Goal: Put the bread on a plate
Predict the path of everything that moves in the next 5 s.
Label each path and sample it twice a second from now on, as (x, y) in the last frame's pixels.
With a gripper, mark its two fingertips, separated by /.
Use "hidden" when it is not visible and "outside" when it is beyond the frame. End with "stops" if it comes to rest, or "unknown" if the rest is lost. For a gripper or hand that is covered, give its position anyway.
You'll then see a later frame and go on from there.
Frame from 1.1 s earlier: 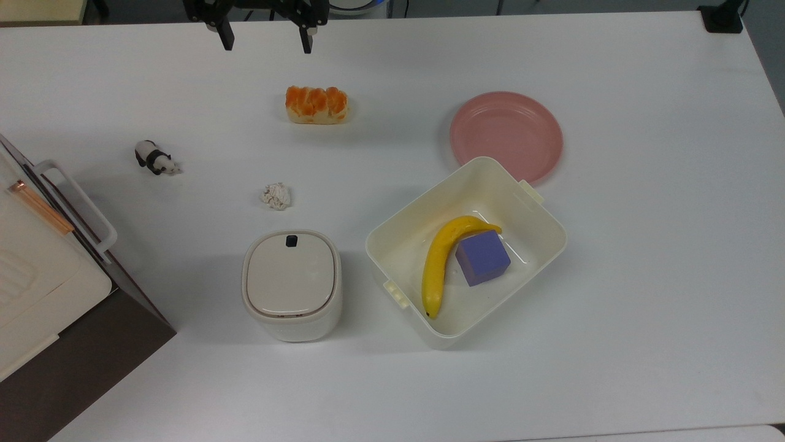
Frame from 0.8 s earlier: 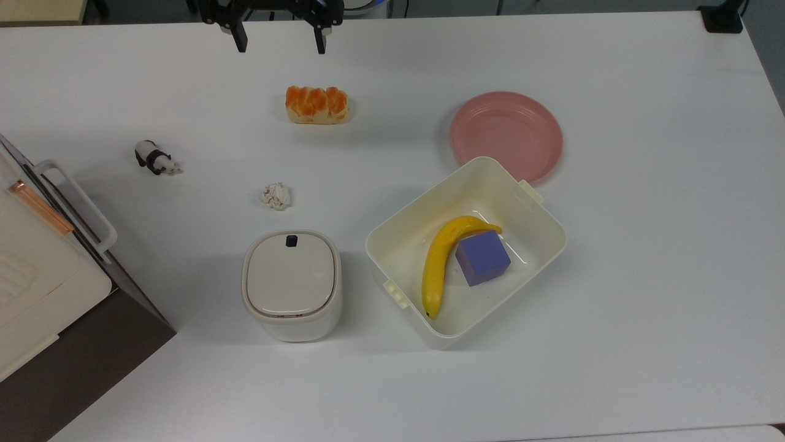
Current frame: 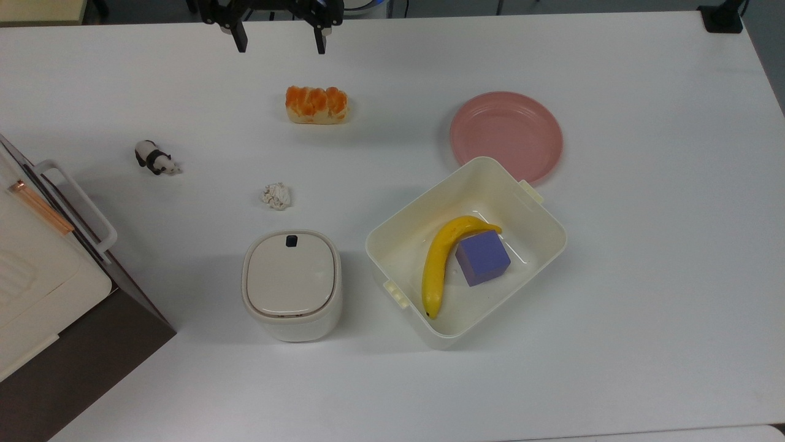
gripper: (246, 44)/(318, 47) (247, 49)/(318, 51) (246, 49)/(317, 51) (247, 51)/(319, 50) (274, 58)/(341, 46) (302, 43)/(357, 27) (307, 61)/(348, 41) (305, 85)/(337, 56) (301, 89)/(324, 55) (320, 122)/(337, 87) (320, 122)/(331, 100)

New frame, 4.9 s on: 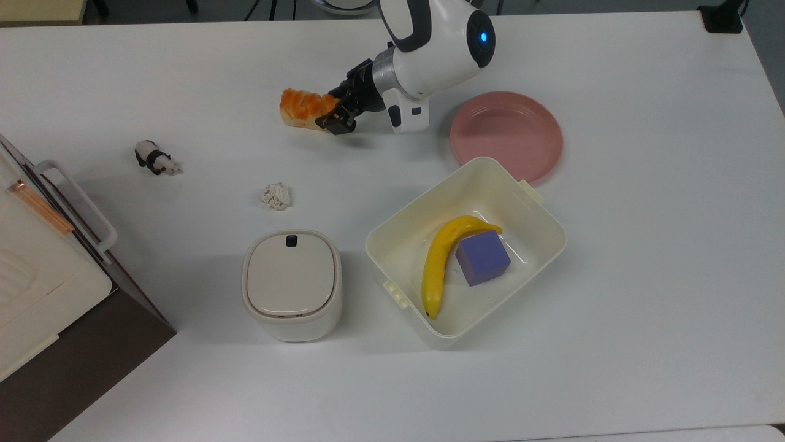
orange-topped bread loaf: (310, 110) (308, 112) (325, 101) (378, 75) (429, 73) (475, 94) (496, 122) (501, 145) stops
gripper: (320, 123)/(333, 97) (321, 118)/(325, 106) (337, 107)/(344, 96) (384, 68)/(396, 59) (415, 70)/(432, 64) (490, 94)/(506, 91) (499, 121)/(514, 119) (488, 120)/(537, 115) (432, 106)/(488, 105) (279, 57)/(348, 60) (228, 30)/(299, 37)

